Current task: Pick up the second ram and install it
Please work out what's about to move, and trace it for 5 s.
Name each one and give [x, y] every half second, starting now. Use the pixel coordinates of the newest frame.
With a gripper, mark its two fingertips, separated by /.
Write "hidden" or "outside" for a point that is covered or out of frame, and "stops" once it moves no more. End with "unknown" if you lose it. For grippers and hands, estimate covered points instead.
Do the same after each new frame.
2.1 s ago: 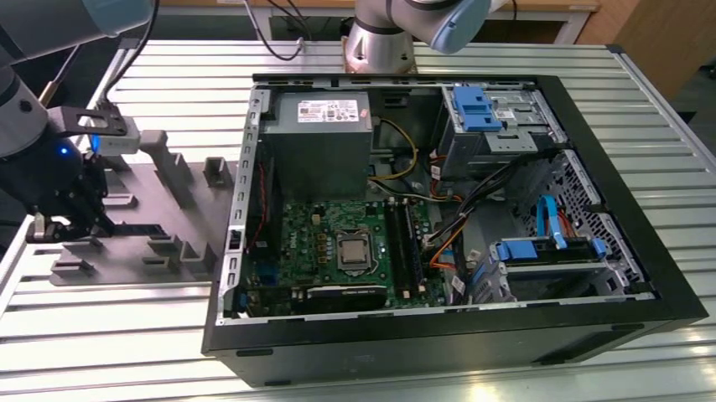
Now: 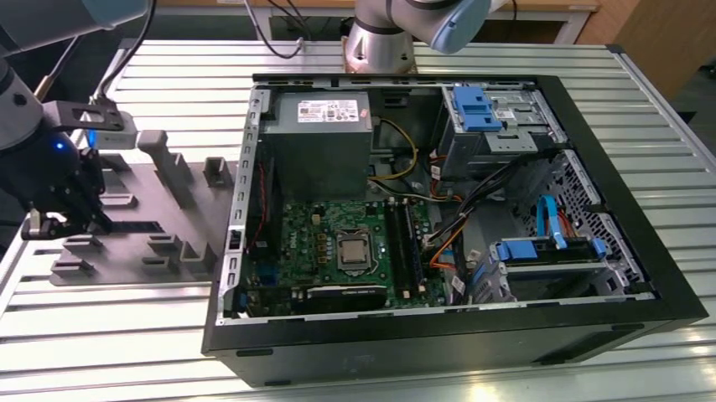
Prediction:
RAM stick: [106, 228] [105, 227] [104, 226] [103, 225] [102, 224] [101, 222] [100, 222] [99, 221] [98, 219] stops
gripper: [103, 230]/[102, 233] [102, 229]/[101, 232] [101, 228]/[100, 231] [100, 227]/[99, 230] [99, 226]/[98, 229] [98, 225]/[97, 228] [97, 224]/[96, 227] [96, 223]/[95, 226] [95, 222]/[94, 225] stops

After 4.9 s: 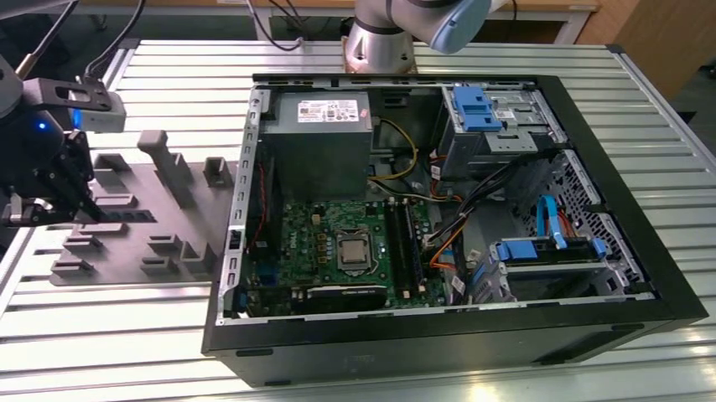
RAM stick: [95, 217] [91, 212] [88, 208] [84, 204] [78, 197] [68, 188] [59, 179] [50, 170] [41, 160] [31, 149] [23, 141]
gripper: [92, 219]/[91, 222] [90, 217]/[89, 220] [87, 214]/[86, 217] [82, 209]/[81, 212] [74, 201]/[73, 204] [65, 192]/[63, 195] [55, 182]/[54, 185] [48, 175]/[46, 178] [37, 164]/[35, 167] [27, 153]/[25, 157] [19, 146]/[17, 149]

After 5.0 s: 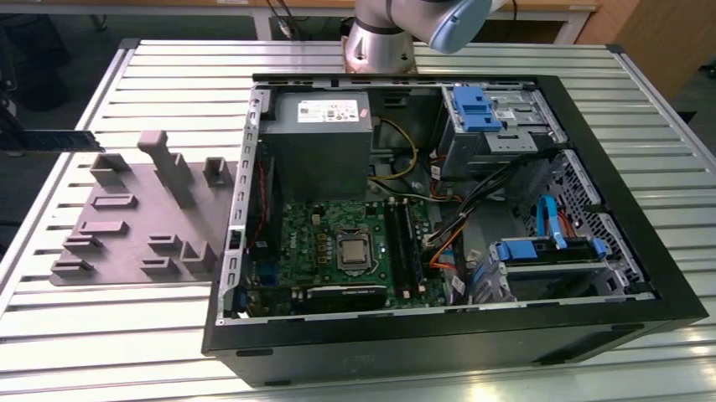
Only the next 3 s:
RAM stick: [23, 141] [27, 141] [35, 141] [52, 140] [70, 140] [91, 140] [104, 140]
gripper: [19, 146]/[17, 149] [19, 145]/[17, 149] [29, 145]/[27, 148] [46, 145]/[44, 148] [65, 144]/[63, 148] [86, 144]/[85, 147] [108, 143]/[107, 147]

